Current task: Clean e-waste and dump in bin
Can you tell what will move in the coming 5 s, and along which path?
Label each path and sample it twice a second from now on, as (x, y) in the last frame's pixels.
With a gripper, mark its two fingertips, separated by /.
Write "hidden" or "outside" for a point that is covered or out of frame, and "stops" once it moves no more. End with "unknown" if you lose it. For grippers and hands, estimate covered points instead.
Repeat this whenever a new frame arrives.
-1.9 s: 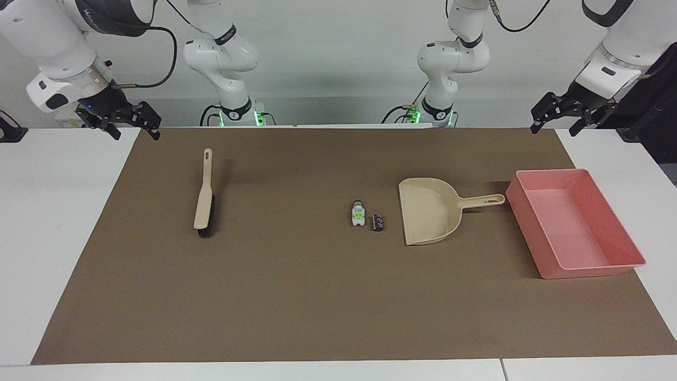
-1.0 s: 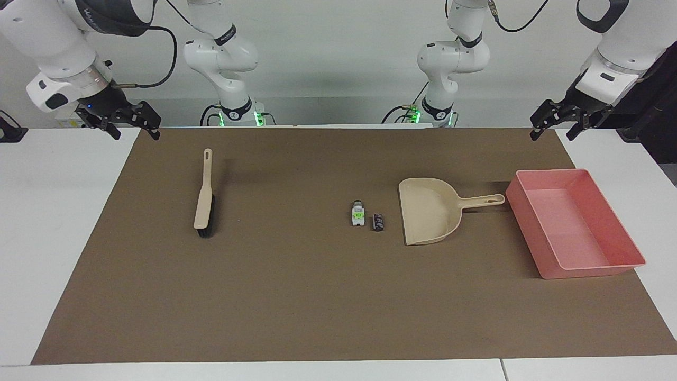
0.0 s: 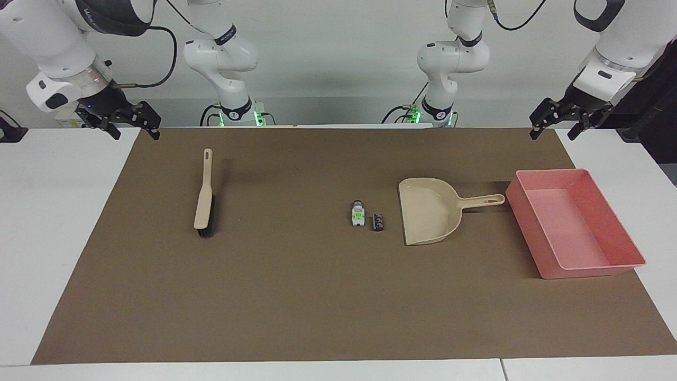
beige hand brush: (205, 197) (205, 197) (205, 197) (205, 197) (205, 197) (205, 197) (205, 197) (205, 197) (204, 197) (217, 195) (251, 190)
robot's left gripper: (536, 136)/(571, 136) (533, 136)/(568, 136) (530, 135)/(569, 143) (515, 138)/(542, 162) (493, 156)/(509, 180) (473, 181)/(485, 205) (469, 190)/(481, 214) (465, 191)/(475, 214) (464, 197)/(470, 210) (468, 198)/(472, 207) (475, 202)/(478, 211)
robot's right gripper: (119, 137)/(155, 137) (122, 136)/(158, 137) (142, 141)/(175, 140) (173, 164)/(204, 162) (190, 172)/(218, 170) (197, 171)/(223, 169) (198, 169)/(223, 168) (196, 171)/(220, 170) (205, 172)/(213, 172) (213, 165)/(221, 164) (246, 161)/(254, 160)

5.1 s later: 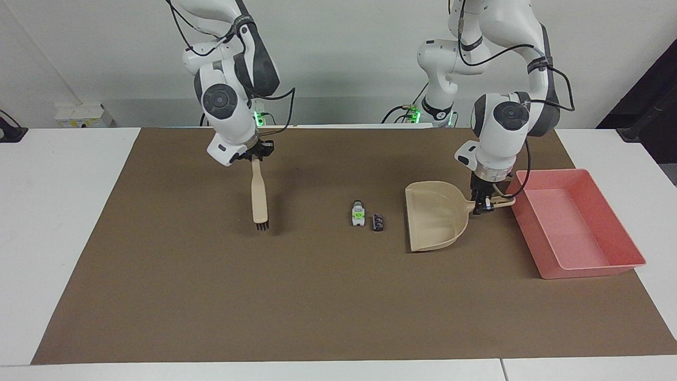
beige hand brush: (258, 189) (288, 192) (315, 196) (332, 197) (341, 199) (354, 201) (370, 203) (389, 205) (395, 204) (392, 205) (339, 201)
beige dustpan: (442, 214) (442, 217) (436, 216) (432, 215) (426, 215) (425, 215) (425, 215) (425, 215) (425, 215) (429, 216) (435, 210)
small white and green component: (359, 214) (359, 214) (359, 214) (359, 214) (359, 214) (365, 214) (381, 216) (399, 217) (405, 218) (406, 219) (411, 213)
small black component: (378, 222) (378, 222) (378, 222) (378, 222) (378, 222) (379, 222) (391, 222) (414, 223) (415, 224) (416, 225) (421, 219)
robot's left gripper: (475, 205)/(478, 214) (476, 212)/(477, 220) (470, 212)/(470, 221) (467, 210)/(468, 219) stops
robot's right gripper: (253, 160)/(261, 159) (283, 163)/(291, 163) (310, 167)/(318, 167) (327, 169)/(335, 168) (339, 171)/(346, 171) (351, 172)/(358, 172) (369, 177)/(376, 177) (391, 182)/(398, 183) (400, 178)/(407, 179) (396, 177)/(404, 178) (342, 169)/(350, 170)

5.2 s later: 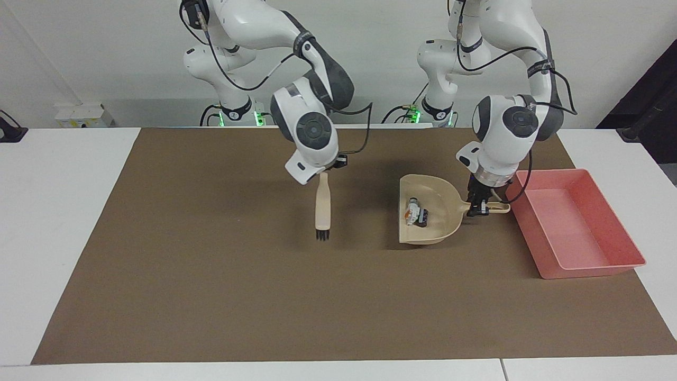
beige hand brush: (323, 200) (256, 186) (226, 186) (212, 188) (206, 190) stops
beige dustpan: (437, 208) (488, 199) (548, 193) (595, 189) (610, 197) (614, 182) (566, 180) (502, 195) (460, 212) (455, 218) (452, 220)
small white and green component: (413, 212) (466, 202) (530, 196) (579, 193) (574, 206) (546, 237) stops
small black component: (422, 217) (488, 213) (565, 204) (612, 194) (587, 206) (565, 232) (574, 234) (572, 233) (571, 233) (575, 235) (566, 229)
robot's left gripper: (470, 206)/(472, 215) (526, 196)/(530, 205) (595, 181)/(602, 190) (638, 172)/(646, 180) (653, 171)/(662, 180) (670, 157)/outside (614, 157)/(620, 167) (528, 188)/(531, 197) (496, 205)/(498, 214) (490, 212)/(492, 221) (486, 214)/(488, 223)
robot's right gripper: (319, 168)/(327, 168) (261, 152)/(269, 153) (217, 160)/(225, 159) (211, 161)/(218, 160) (206, 163)/(213, 162) (198, 164)/(218, 162) (185, 170)/(213, 168) (166, 172)/(198, 169) (135, 152)/(172, 151) (110, 124)/(150, 125) (110, 127)/(150, 128)

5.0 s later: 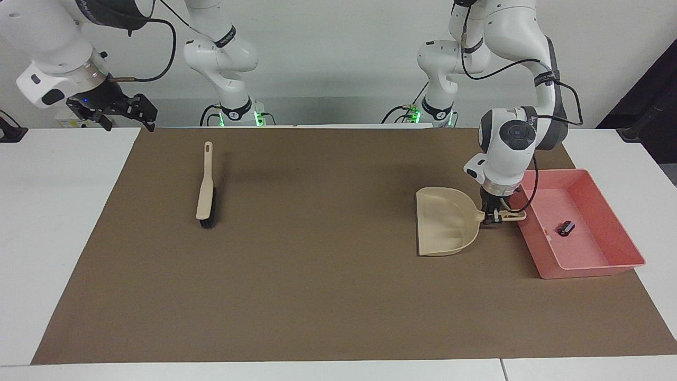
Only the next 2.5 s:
robot's left gripper: (486, 214)/(488, 223) (483, 206)/(490, 225) (485, 190)/(512, 207) (501, 184)/(534, 189) (535, 147)/(571, 152) (532, 135)/(566, 137)

